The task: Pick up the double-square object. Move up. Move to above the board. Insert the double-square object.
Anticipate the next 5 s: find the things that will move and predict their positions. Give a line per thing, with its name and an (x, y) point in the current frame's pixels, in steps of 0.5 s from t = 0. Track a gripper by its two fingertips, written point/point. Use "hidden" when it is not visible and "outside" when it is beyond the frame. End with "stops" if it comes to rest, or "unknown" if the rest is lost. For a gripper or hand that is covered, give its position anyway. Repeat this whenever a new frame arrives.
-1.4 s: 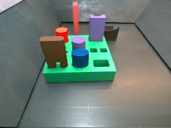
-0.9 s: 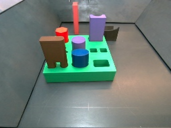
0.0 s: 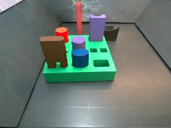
red double-square peg: (79, 18) (80, 18) (80, 16) (82, 11) (86, 5) (89, 1) (87, 0) (85, 1) (84, 3) (84, 5) (88, 6)
gripper: (83, 12)/(76, 12) (84, 12)/(77, 12) (85, 11)/(78, 11) (85, 1)/(77, 2) outside outside outside outside outside outside outside

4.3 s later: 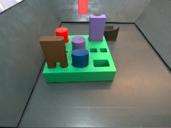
red double-square peg: (83, 4) (86, 6) (89, 8) (95, 13) (100, 20) (100, 25) (100, 26) (100, 28) (100, 29) stops
gripper: outside outside outside outside (105, 13)/(97, 9) (102, 25)/(98, 20) (102, 23)/(100, 18) (100, 24)/(99, 19) (101, 24)/(99, 19) stops

